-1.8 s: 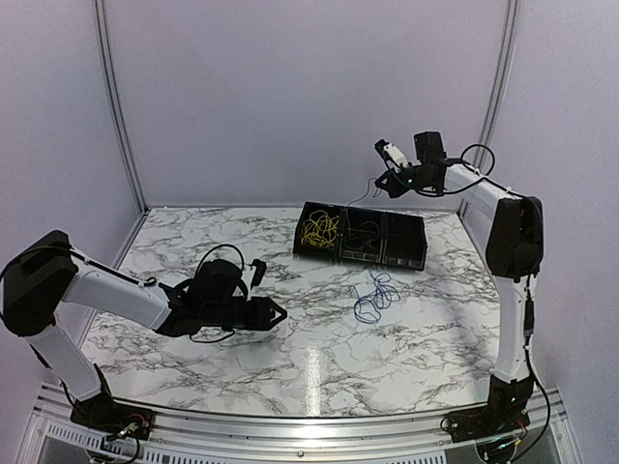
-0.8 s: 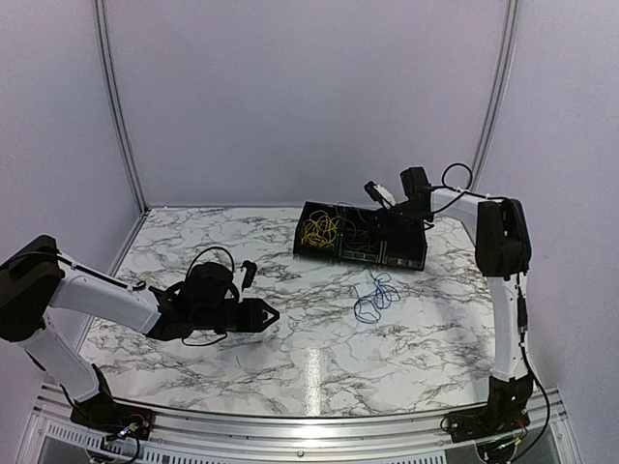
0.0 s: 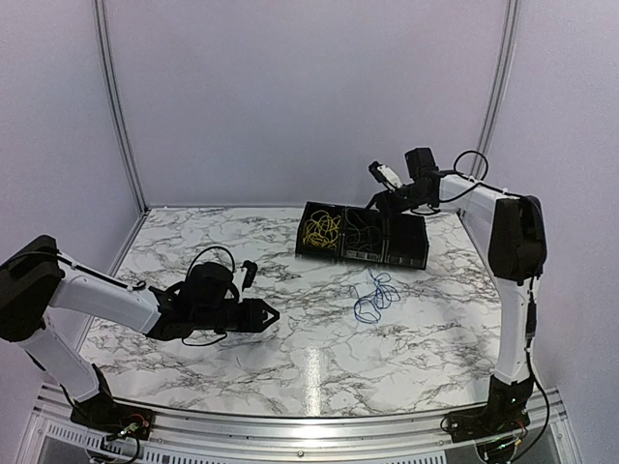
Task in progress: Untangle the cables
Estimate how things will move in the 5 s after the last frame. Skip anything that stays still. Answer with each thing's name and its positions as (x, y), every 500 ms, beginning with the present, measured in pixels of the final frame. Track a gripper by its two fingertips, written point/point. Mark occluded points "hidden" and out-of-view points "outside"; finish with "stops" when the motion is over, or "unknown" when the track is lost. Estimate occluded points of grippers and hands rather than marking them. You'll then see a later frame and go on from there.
blue cable: (375, 295) (375, 295) (375, 295) (375, 295) (375, 295) (374, 294) (363, 287) (348, 276) (340, 247) (343, 194) (401, 168)
blue cable: (375, 300) (375, 300) (375, 300) (375, 300) (375, 300) (375, 299) (374, 294) (363, 293) (354, 293) (346, 300) (335, 307)
robot's left gripper: (267, 316)/(278, 316) (253, 314)/(283, 312) (249, 289)/(283, 289) (253, 248)/(288, 251) (187, 241)/(226, 230) (206, 260)/(233, 254) (233, 261)/(258, 259) (268, 240)/(298, 250) (316, 251)/(338, 261) (337, 277)/(350, 281) (321, 307)/(331, 310)
robot's right gripper: (366, 212)/(376, 207) (353, 219)/(362, 213) (362, 230)/(362, 230) (368, 204)/(378, 197) (361, 267)/(364, 253) (355, 296)/(356, 279) (340, 276)/(340, 276) (309, 202)/(309, 202) (309, 131)/(309, 131) (333, 56)/(333, 56) outside

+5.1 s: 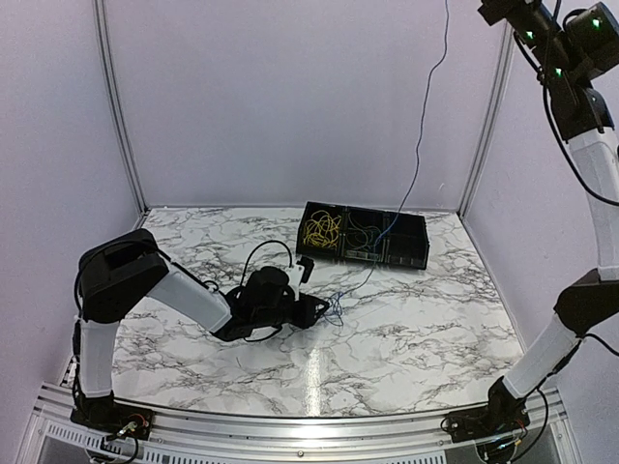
blue cable: (411, 164) (410, 224) (440, 280) (434, 288) (420, 289) (416, 286) (427, 235) (420, 219) (404, 231) (403, 236) (403, 237)
blue cable: (334, 307) (318, 298) stops
robot's left gripper: (318, 303)/(328, 306) (287, 284)/(295, 288) (291, 274)/(304, 280) (291, 274)/(305, 280) (288, 277)/(303, 282) (288, 278)/(303, 283) (291, 279)/(306, 284) (287, 277)/(302, 281) (282, 280)/(298, 284) (279, 282)/(296, 286) (283, 284)/(301, 288)
robot's right gripper: outside (444, 129)/(445, 129) (451, 228)/(451, 227) (426, 268)/(431, 264) (427, 275)/(436, 269) (427, 274)/(427, 274) (434, 192)/(434, 191) (426, 194)/(426, 194) (395, 218)/(395, 218) (398, 222)/(404, 218) (390, 204)/(396, 198)

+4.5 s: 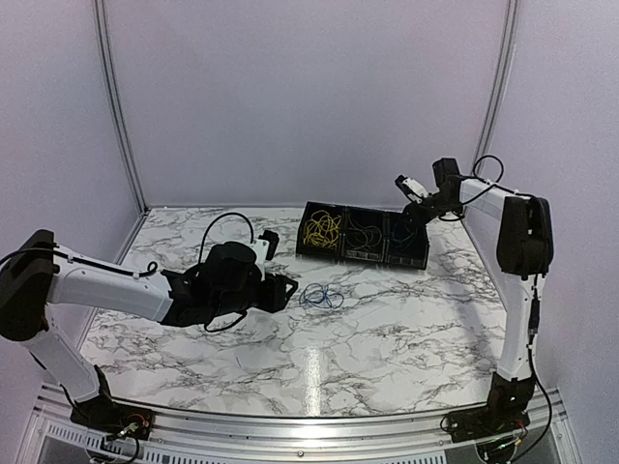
blue cable: (321, 297) (321, 297) (321, 297) (321, 296) (320, 295) (321, 288) (326, 270) (334, 250) (356, 212) (378, 178) (393, 219)
robot's left gripper: (279, 282)/(297, 286) (283, 284)/(301, 288) (279, 291)/(298, 294) (278, 294)/(297, 296) (275, 297)/(294, 299) (286, 278)/(309, 279) (299, 265)/(320, 265) (302, 270)/(320, 268) (291, 287)/(307, 284) (277, 279)/(294, 277) (261, 277)/(279, 274)
robot's right gripper: (399, 221)/(405, 217) (385, 209)/(391, 202) (337, 288)/(339, 279) (327, 301)/(333, 294) (322, 298)/(325, 295) (323, 271)/(323, 271) (322, 271)/(322, 271) (330, 220)/(330, 220) (378, 89)/(378, 89) (395, 147)/(395, 146) (412, 178)/(412, 178)

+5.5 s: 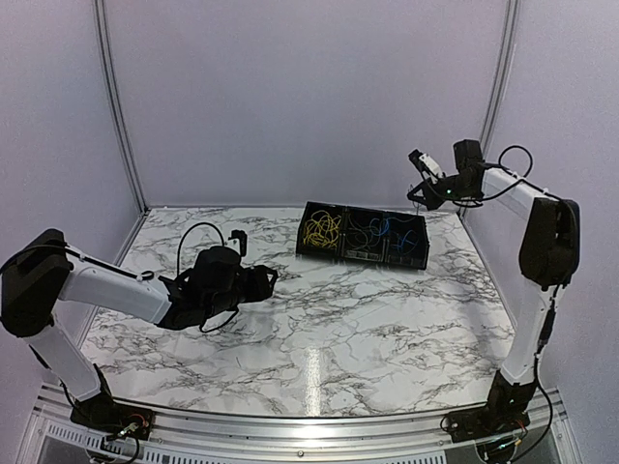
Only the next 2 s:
blue cable: (388, 223) (404, 213) (405, 227) (404, 237) (405, 240)
robot's right gripper: (409, 197)/(409, 196) (414, 161)/(415, 161) (409, 196)/(409, 196) (404, 229)/(404, 229) (406, 237)/(411, 234)

